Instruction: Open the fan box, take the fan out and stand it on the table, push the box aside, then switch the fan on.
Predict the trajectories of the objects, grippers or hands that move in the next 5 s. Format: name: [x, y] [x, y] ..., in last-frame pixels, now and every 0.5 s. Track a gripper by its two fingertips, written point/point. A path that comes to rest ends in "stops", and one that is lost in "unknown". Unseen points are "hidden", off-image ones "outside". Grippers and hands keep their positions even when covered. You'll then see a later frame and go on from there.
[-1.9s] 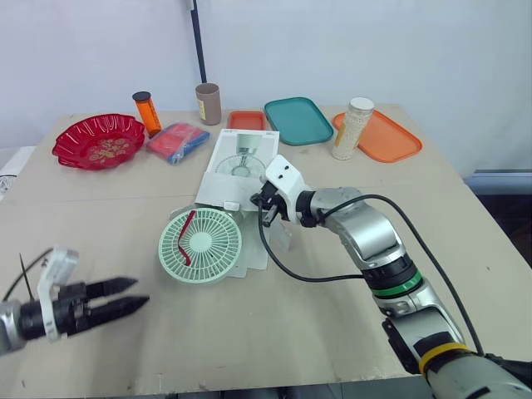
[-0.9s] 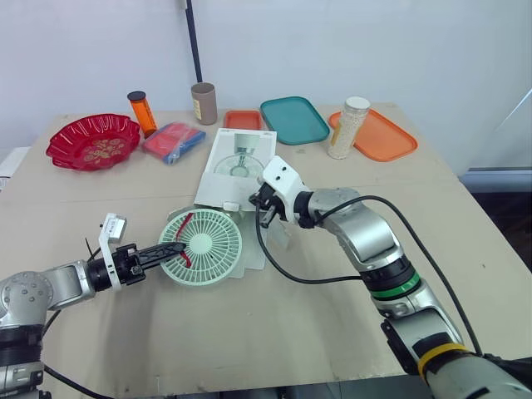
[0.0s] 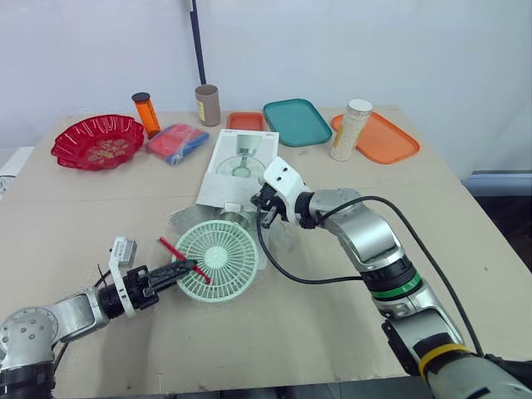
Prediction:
mint green desk fan: [219, 252] [218, 253] [217, 254] [217, 254] [217, 254] [219, 253] [222, 253] [224, 253] [228, 253] [231, 255] [225, 260]
left gripper: [195, 262]/[196, 265] [172, 252]/[179, 261] [149, 240]/[163, 256] [153, 224]/[163, 251] [162, 218]/[166, 250] [174, 227]/[172, 254] [186, 246]/[181, 261] [194, 257]/[187, 265] [203, 250]/[194, 261] [206, 252]/[196, 263] [196, 257]/[188, 278]
right gripper: [250, 198]/[251, 200] [251, 198]/[251, 200] [251, 197]/[252, 200] [273, 220]/[274, 223] [298, 250]/[299, 254] [307, 262]/[308, 266] [306, 262]/[306, 267] [305, 263]/[305, 267] [303, 261]/[304, 265] [303, 261]/[303, 265] [304, 267]/[304, 271]

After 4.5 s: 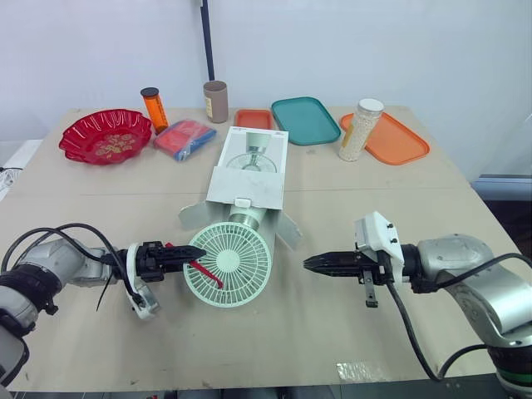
mint green desk fan: [231, 255] [225, 260] [218, 264] [200, 240] [167, 203] [112, 188] [83, 179] [84, 182] [85, 185] [79, 186] [72, 188]
white cardboard fan box: [246, 190] [246, 190] [245, 190] [243, 189] [239, 188] [239, 188] [239, 188] [239, 188] [240, 188] [237, 187] [233, 186]
left gripper: [206, 252]/[196, 263] [196, 257]/[188, 278] [186, 263]/[180, 293] [162, 243]/[172, 271] [123, 212]/[154, 231] [65, 201]/[102, 212] [37, 190]/[76, 199] [45, 189]/[86, 199] [53, 188]/[96, 198] [89, 169]/[134, 188] [133, 144]/[179, 175]
right gripper: [303, 261]/[303, 265] [304, 267]/[304, 271] [304, 273]/[305, 278] [296, 274]/[297, 278] [283, 270]/[285, 274] [277, 268]/[278, 272] [272, 269]/[273, 274] [271, 270]/[272, 274] [270, 271]/[270, 275] [269, 258]/[269, 262] [268, 241]/[269, 244]

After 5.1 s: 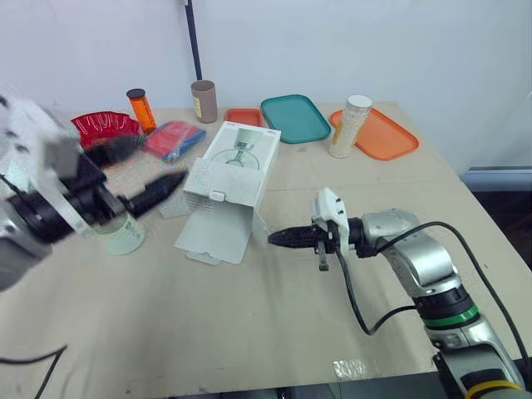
white cardboard fan box: [232, 186] [234, 186] [233, 185] [232, 183] [232, 183] [263, 193] [330, 206] [377, 218] stops
left gripper: [141, 140]/[188, 172] [168, 240]/[197, 267] [165, 249]/[193, 278] [166, 247]/[195, 272] [167, 253]/[197, 278] [173, 264]/[199, 288] [186, 257]/[210, 282] [198, 247]/[218, 272] [212, 251]/[232, 278] [211, 252]/[233, 278] [159, 247]/[194, 265]
right gripper: [268, 238]/[269, 241] [269, 195]/[257, 228] [252, 207]/[231, 232] [254, 204]/[241, 219] [261, 199]/[257, 204] [298, 204]/[295, 211] [370, 226]/[366, 232] [426, 240]/[418, 248] [443, 246]/[417, 257] [395, 203]/[365, 230] [336, 191]/[316, 223]

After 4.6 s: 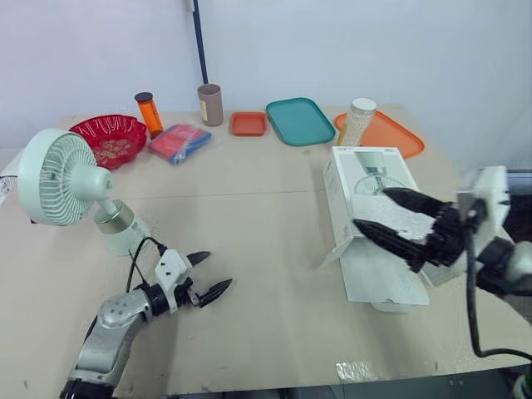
mint green desk fan: [79, 189] [78, 188] [77, 187] [77, 187] [77, 187] [78, 187] [79, 186] [95, 184] [128, 182] [162, 179] [178, 175]
left gripper: [210, 253]/[233, 278] [146, 245]/[184, 261] [82, 238]/[135, 244] [34, 229]/[96, 228] [10, 218]/[74, 217] [20, 209]/[73, 206] [32, 203]/[76, 199] [49, 199]/[92, 196] [86, 193]/[125, 192] [122, 187]/[159, 187] [141, 180]/[175, 183]
right gripper: [382, 190]/[352, 220] [324, 191]/[307, 223] [267, 191]/[263, 226] [243, 189]/[244, 227] [239, 194]/[240, 233] [239, 198]/[240, 238] [239, 200]/[238, 240] [235, 197]/[230, 236] [228, 191]/[218, 226] [221, 186]/[205, 216] [214, 178]/[193, 204]

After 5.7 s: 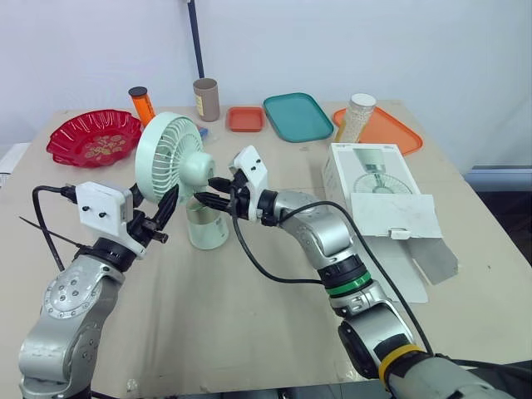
mint green desk fan: [180, 176] [180, 176] [180, 176] [207, 167] [228, 198] [241, 225] [240, 237] [238, 240] [237, 241] stops
left gripper: [144, 180]/[178, 184] [144, 180]/[179, 184] [141, 177]/[190, 193] [84, 163]/[124, 174] [148, 206]/[163, 211] [198, 238]/[200, 240] [222, 255]/[223, 258] [235, 265]/[236, 268] [240, 266]/[241, 269] stops
right gripper: [205, 180]/[194, 195] [202, 184]/[192, 193] [202, 184]/[192, 193] [224, 175]/[216, 184] [244, 203]/[237, 216] [255, 228]/[249, 243] [254, 239]/[249, 255] [254, 242]/[249, 258] stops

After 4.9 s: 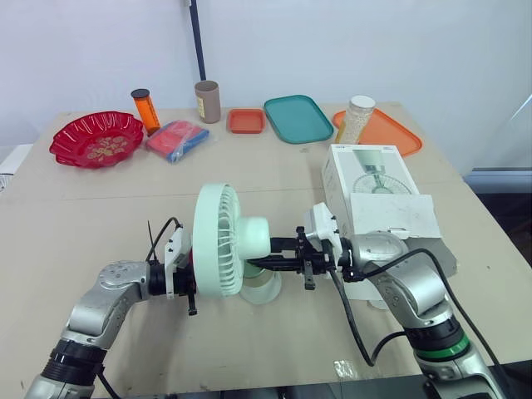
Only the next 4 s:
mint green desk fan: [234, 243] [234, 244] [242, 243] [257, 236] [271, 225] [248, 203] [212, 175] [210, 175] [208, 175]
left gripper: [241, 267]/[242, 270] [241, 267]/[242, 270] [233, 264]/[234, 267] [211, 258]/[213, 261] [183, 249]/[186, 253] [169, 250]/[180, 264] [160, 258]/[180, 283] [169, 259]/[190, 285] [174, 260]/[195, 286]
right gripper: [250, 244]/[246, 260] [249, 244]/[245, 261] [256, 244]/[251, 261] [268, 241]/[262, 258] [279, 236]/[274, 253] [261, 214]/[255, 229] [231, 184]/[223, 201] [228, 184]/[217, 209] [226, 184]/[213, 214]

